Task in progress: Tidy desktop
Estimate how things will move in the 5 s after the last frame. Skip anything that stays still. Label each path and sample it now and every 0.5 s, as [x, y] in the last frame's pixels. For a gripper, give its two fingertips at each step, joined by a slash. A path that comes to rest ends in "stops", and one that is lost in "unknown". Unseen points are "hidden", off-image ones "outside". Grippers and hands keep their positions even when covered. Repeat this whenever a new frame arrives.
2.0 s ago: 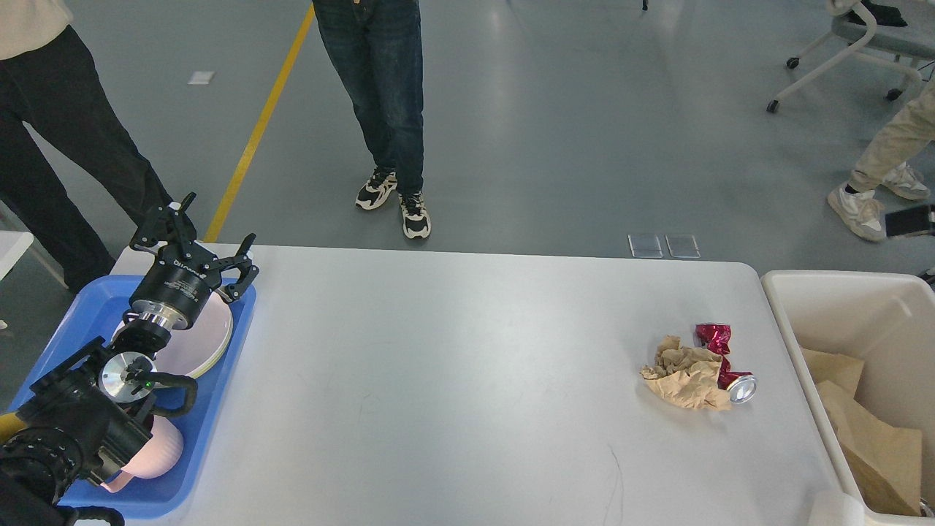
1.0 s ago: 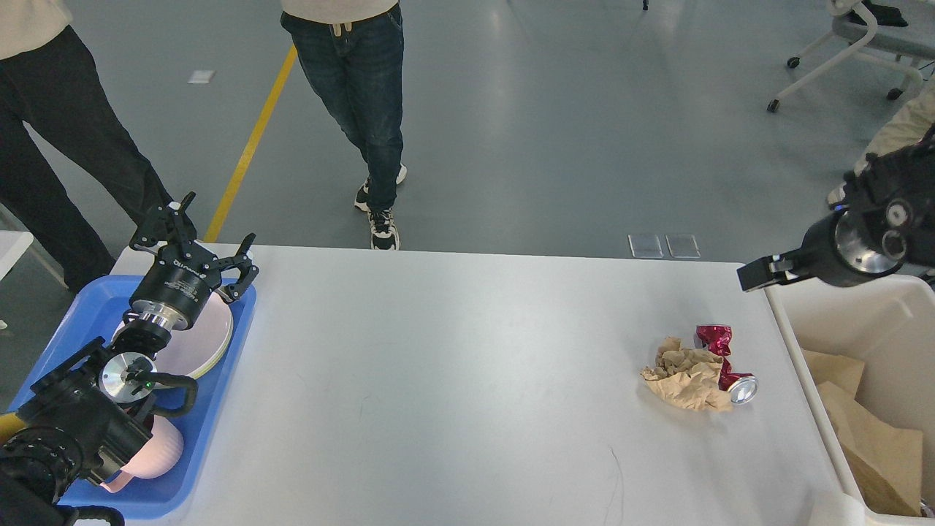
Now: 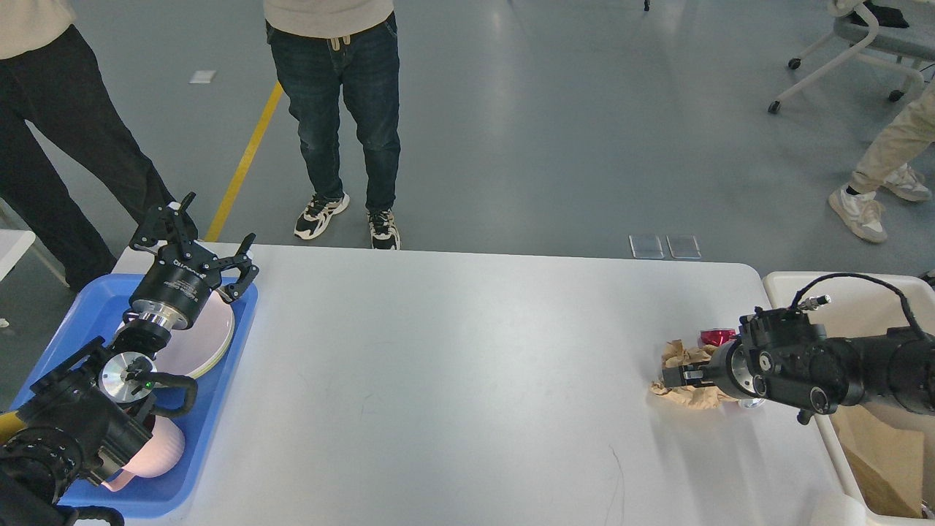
crumpled brown paper: [691, 376] [687, 374] [852, 169] hidden hidden [897, 394] [871, 398] stops
robot's right gripper: [678, 378]/[716, 374] [684, 370]/[684, 370] [810, 200]/[810, 200] outside outside [926, 348]/outside [889, 169]/outside [791, 221]/[870, 196] [733, 351]/[792, 342] [714, 363]/[763, 356] [712, 368]/[736, 365]

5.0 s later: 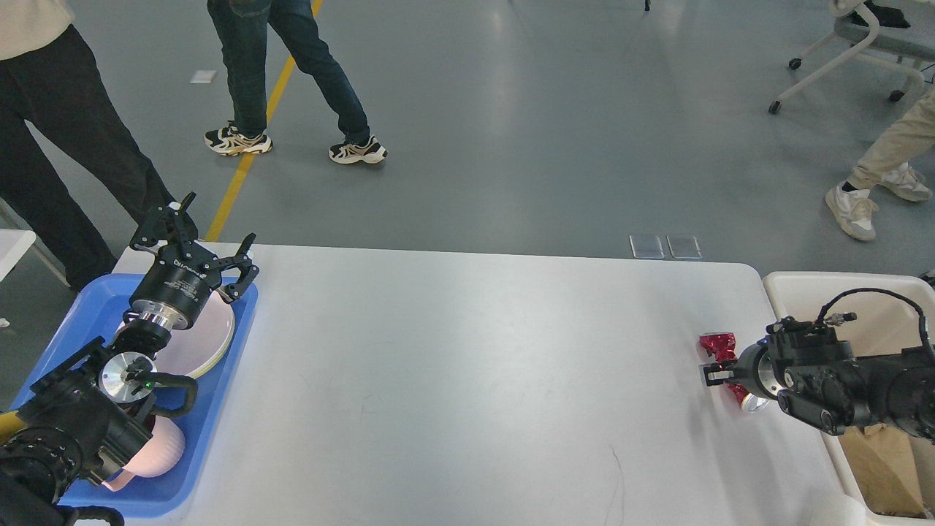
crumpled brown paper: [863, 399] [863, 399] [863, 399] [863, 399] [863, 399] [863, 399] [849, 389] stops
crushed red can: [733, 371] [776, 322] [837, 250] hidden hidden [862, 435] [898, 456] [906, 460] [906, 460] [906, 460] hidden
robot's right gripper: [712, 368]/[737, 365] [722, 368]/[722, 368] [816, 240]/[816, 240] outside outside [919, 368]/outside [877, 325]/outside [808, 263]/[897, 230] [856, 289]/outside [798, 474]/[873, 464] [831, 504]/[904, 495]

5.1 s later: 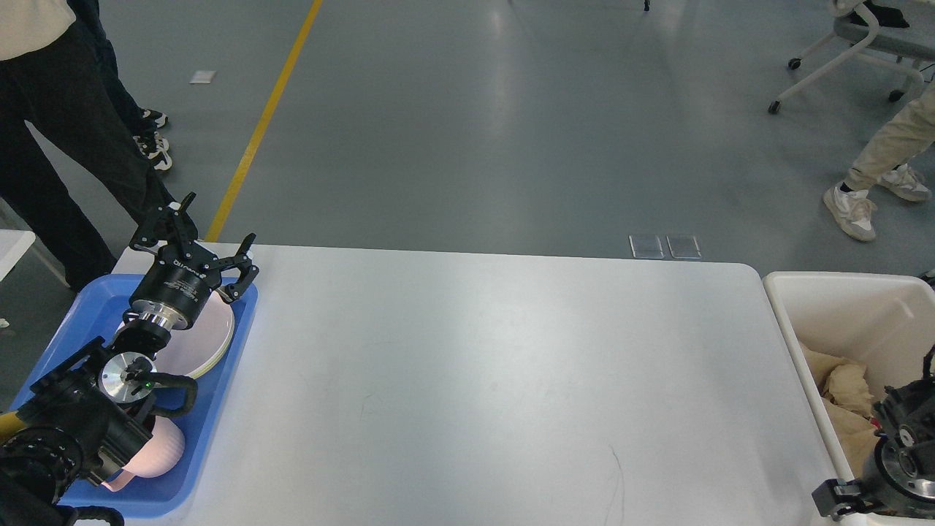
robot's right gripper: [835, 513]/[909, 505] [806, 520]/[880, 522] [856, 456]/outside [886, 507]/outside outside outside outside [838, 513]/[838, 513] outside outside outside

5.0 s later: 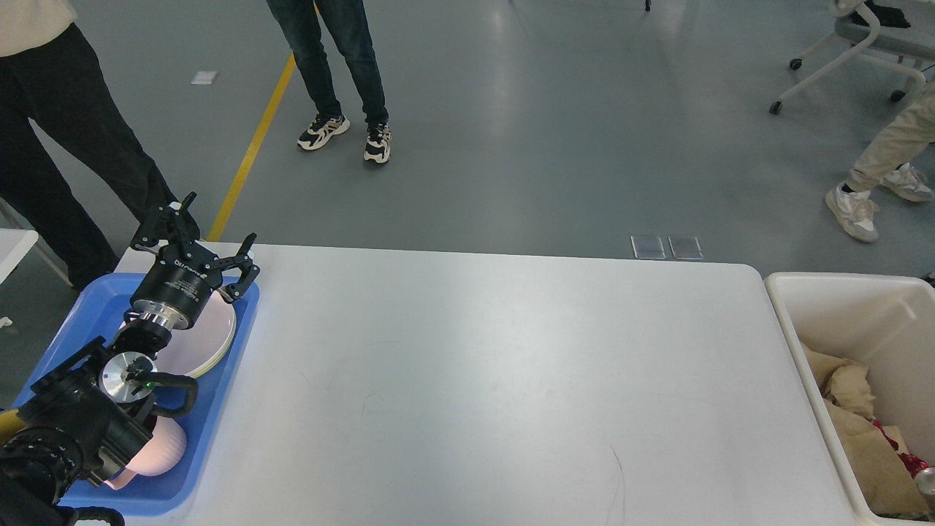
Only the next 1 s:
white paper cup: hidden [919, 400] [870, 469]
robot's right gripper: outside [904, 378]/outside outside

